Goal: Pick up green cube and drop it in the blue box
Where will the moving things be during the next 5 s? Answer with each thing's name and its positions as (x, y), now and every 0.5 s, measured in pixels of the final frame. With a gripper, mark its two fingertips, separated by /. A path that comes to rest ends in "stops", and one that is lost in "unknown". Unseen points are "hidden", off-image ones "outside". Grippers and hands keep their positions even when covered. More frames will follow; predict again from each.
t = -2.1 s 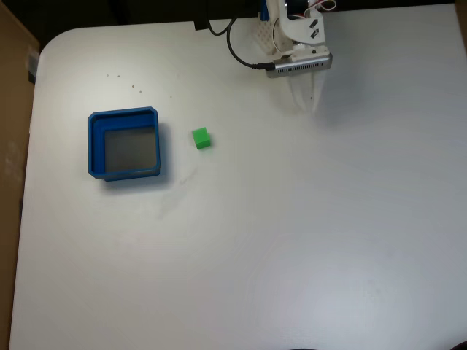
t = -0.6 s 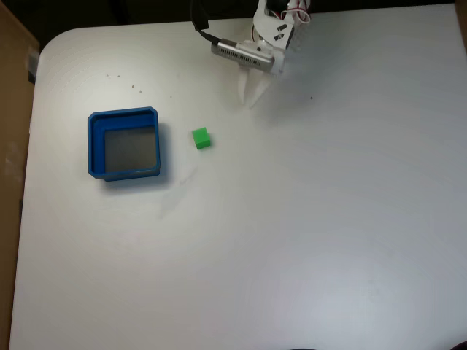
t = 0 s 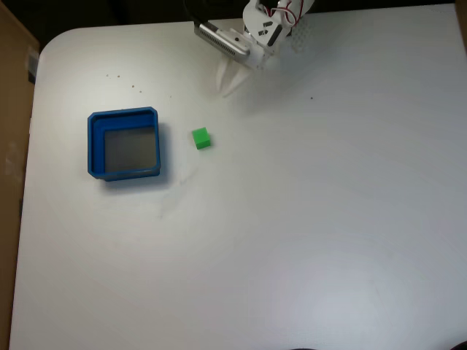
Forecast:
gripper: (219, 94)/(217, 93) (214, 86)/(212, 85) (194, 104)/(192, 103) (187, 123)/(184, 122) (193, 133)/(191, 132) (193, 134)/(191, 132) (193, 134)/(181, 126) (193, 134)/(180, 126) (198, 138)/(185, 130) (204, 142)/(191, 133) (209, 145)/(197, 136)

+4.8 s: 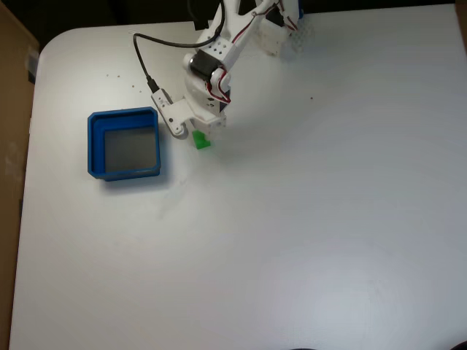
green cube: (201, 139) (201, 139) (202, 140) (202, 140) (203, 141) (198, 138) (192, 135) (182, 131) (154, 124) (125, 116) (115, 131)
gripper: (207, 144)/(195, 135) (209, 145)/(197, 136) (207, 147)/(195, 138) (204, 153)/(192, 145) (206, 153)/(195, 145) (205, 153)/(194, 145) (198, 148)/(191, 143) (186, 143)/(179, 137) (164, 132)/(158, 126) (122, 127)/(116, 120) (111, 145)/(105, 138)

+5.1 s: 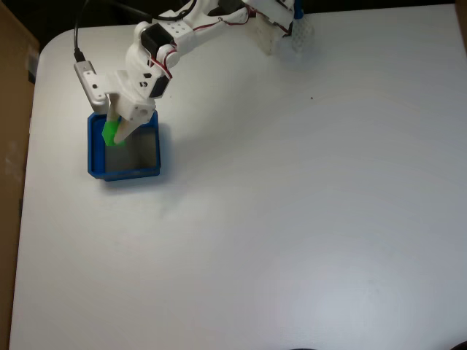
green cube: (113, 133) (118, 141) (124, 144) (120, 141) (121, 145) (123, 154) (124, 160) stops
gripper: (111, 145)/(105, 138) (117, 152)/(110, 146) (123, 157)/(116, 151) (119, 153)/(112, 146) (119, 153)/(110, 145) (118, 153)/(107, 142) (123, 133)/(111, 122) (155, 104)/(143, 92) (156, 102)/(144, 90) (165, 100)/(153, 89) (184, 90)/(172, 79)

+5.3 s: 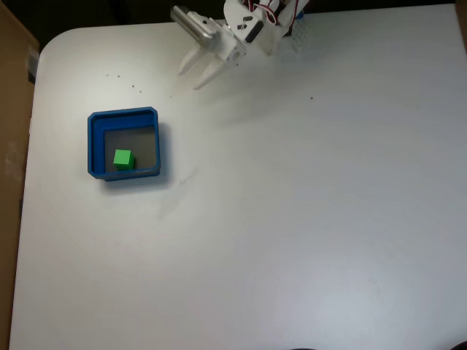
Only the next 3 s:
gripper: (188, 88)/(176, 77) (194, 85)/(182, 73) (208, 91)/(194, 81) (275, 113)/(258, 111) (319, 112)/(302, 114) (320, 110)/(317, 111) (319, 110)/(317, 111)

